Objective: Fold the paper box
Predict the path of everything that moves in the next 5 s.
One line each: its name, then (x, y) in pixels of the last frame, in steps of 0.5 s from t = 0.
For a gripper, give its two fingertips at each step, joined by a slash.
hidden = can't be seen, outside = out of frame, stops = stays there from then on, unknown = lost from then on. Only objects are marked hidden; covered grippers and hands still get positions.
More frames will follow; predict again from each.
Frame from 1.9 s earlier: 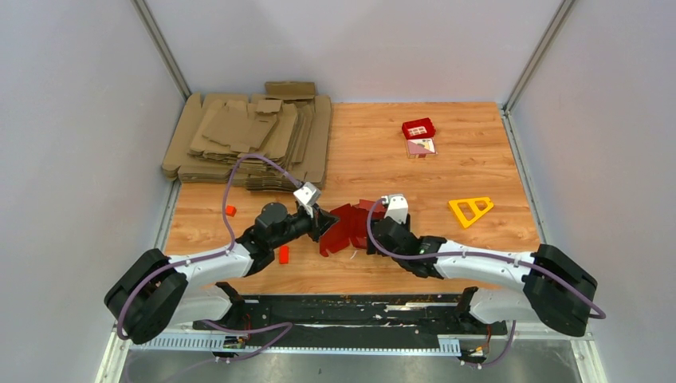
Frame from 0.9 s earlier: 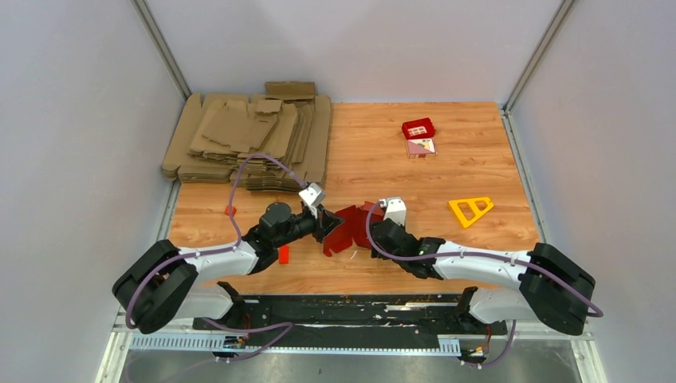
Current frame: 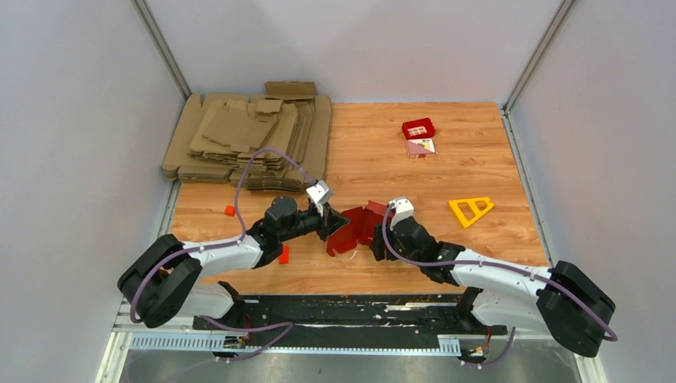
robot's right gripper: (370, 245)/(386, 240) (369, 250)/(386, 243) (375, 245)/(387, 241) (379, 241)/(387, 239) (374, 236)/(391, 234) (371, 232)/(389, 231) (378, 237)/(392, 236) (379, 241)/(395, 240) (374, 237)/(391, 234) (366, 242)/(394, 235) (381, 225)/(411, 216)

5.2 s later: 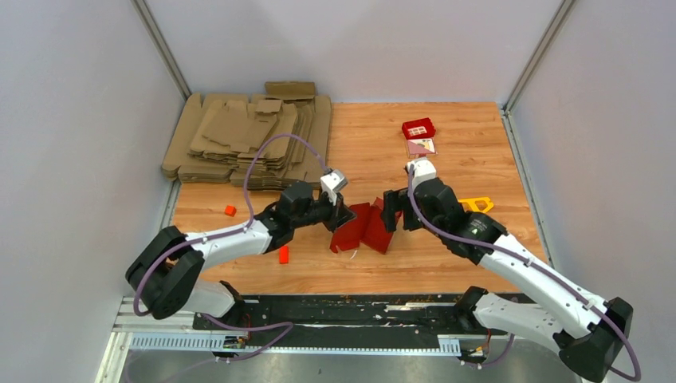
red paper box: (364, 225) (360, 229) (355, 243) (357, 243) (357, 241) (356, 239) (357, 239) (358, 234) (364, 218) (368, 215) (371, 215)
robot's left gripper: (356, 215)/(356, 215) (357, 212)/(357, 212) (349, 217)/(354, 222) (339, 202)/(356, 217) (311, 229)/(332, 242) (311, 271)/(326, 277) (334, 272)/(334, 272) (344, 260)/(344, 260) (340, 221)/(341, 221) (308, 230)/(328, 229) (325, 232)/(342, 230)
robot's right gripper: (383, 214)/(413, 206) (390, 210)/(414, 209) (384, 228)/(403, 228) (382, 225)/(400, 226) (367, 221)/(386, 216) (374, 235)/(394, 229) (376, 238)/(396, 233) (378, 239)/(398, 234) (381, 234)/(404, 230) (386, 221)/(409, 220) (384, 217)/(405, 218)

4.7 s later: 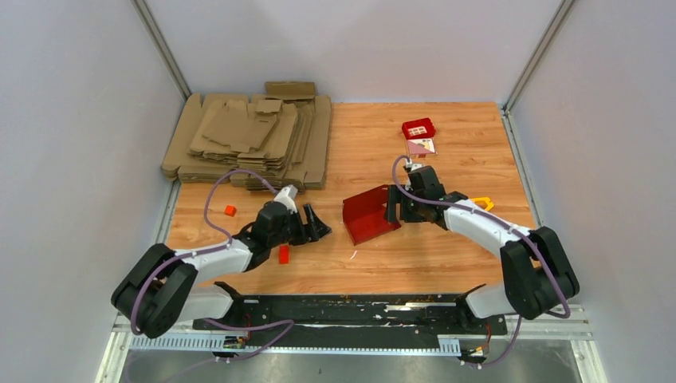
red paper box: (371, 215) (371, 215) (363, 217) (363, 219) (356, 221) (352, 222) (350, 225) (352, 227) (355, 229) (360, 231) (363, 232)
robot's left gripper: (313, 232)/(330, 229) (325, 234)/(341, 232) (326, 232)/(339, 232) (334, 230)/(341, 230) (332, 230)/(332, 230) (327, 230)/(327, 230) (327, 236)/(327, 236) (330, 236)/(330, 236) (331, 236)/(331, 236) (334, 237)/(334, 237) (337, 238)/(337, 238)
robot's right gripper: (385, 216)/(407, 216) (378, 218)/(399, 219) (372, 230)/(392, 230) (383, 226)/(402, 228) (392, 229)/(407, 232) (382, 234)/(395, 237) (372, 237)/(385, 240) (370, 235)/(380, 238) (372, 238)/(381, 241) (383, 247)/(390, 249) (380, 249)/(385, 251)

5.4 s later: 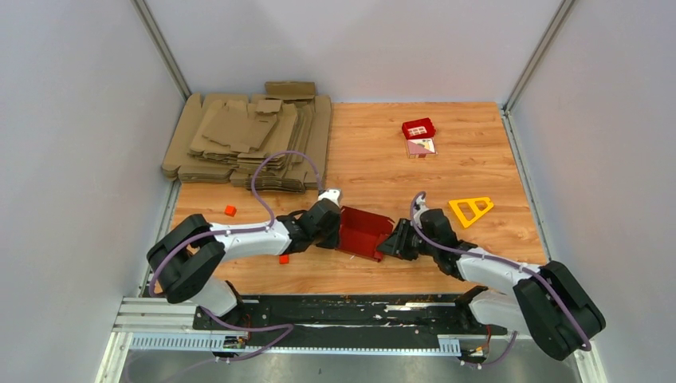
red paper box: (364, 233) (368, 235) (374, 236) (379, 236) (374, 239) stops
robot's left gripper: (339, 240)/(339, 240) (344, 245)/(345, 245) (351, 251)/(357, 253) (340, 248)/(353, 252) (332, 225)/(348, 234) (348, 218)/(352, 220) (351, 221)/(351, 221) stops
robot's right gripper: (376, 248)/(382, 250) (381, 247)/(387, 248) (393, 243)/(396, 242) (400, 242)/(402, 241) (395, 243)/(397, 243) (388, 244)/(390, 243) (384, 246)/(388, 245) (384, 244)/(389, 241) (390, 239)/(392, 239) (385, 240)/(394, 236) (385, 240)/(393, 237)

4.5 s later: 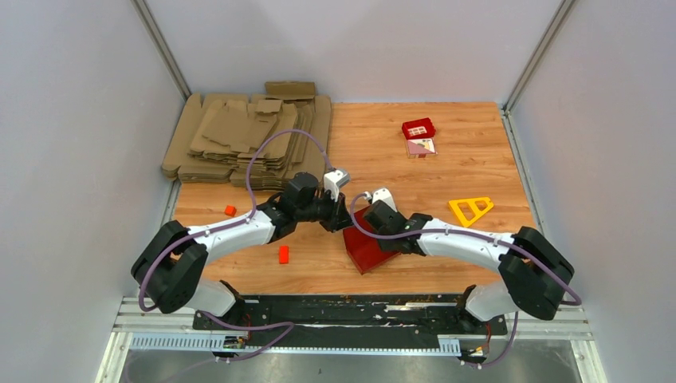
red paper box: (370, 240) (370, 240) (370, 242) (367, 244) (367, 243) (366, 243) (364, 243) (365, 241) (364, 230) stops
robot's left gripper: (355, 223)/(355, 223) (355, 223)/(355, 223) (354, 224)/(354, 224) (351, 221)/(356, 225) (341, 217)/(353, 227) (331, 238)/(338, 241) (340, 239)/(343, 240) (341, 237)/(342, 237) (340, 218)/(340, 218) stops
robot's right gripper: (384, 240)/(393, 236) (385, 241)/(394, 237) (390, 239)/(392, 238) (375, 239)/(396, 231) (375, 226)/(401, 218) (369, 222)/(391, 214) (369, 224)/(383, 219) (370, 228)/(379, 225) (384, 214)/(402, 209) (385, 214)/(402, 210) (380, 211)/(392, 208)

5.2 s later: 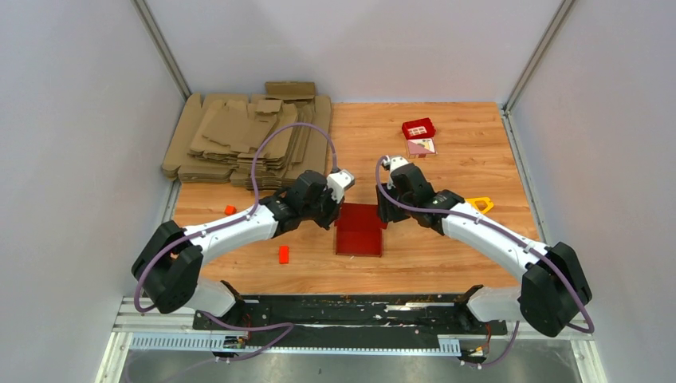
red paper box: (359, 229) (357, 226) (356, 222) (360, 215) (361, 221) (363, 228) (366, 232) (368, 232) (369, 234) (371, 239) (373, 244)
robot's left gripper: (339, 216)/(339, 216) (338, 213)/(338, 213) (339, 207)/(339, 207) (339, 207)/(339, 207) (343, 209)/(343, 209) (346, 216)/(346, 216) (347, 222)/(347, 222) (349, 223)/(349, 223) (350, 224)/(350, 224) (353, 225)/(353, 225) (357, 230)/(357, 230)
robot's right gripper: (379, 213)/(389, 210) (374, 219)/(384, 218) (373, 213)/(380, 213) (376, 203)/(382, 203) (377, 210)/(382, 210) (381, 219)/(385, 219) (383, 221)/(387, 221) (384, 222)/(387, 222) (376, 226)/(398, 225) (368, 225)/(392, 215) (369, 239)/(381, 231)

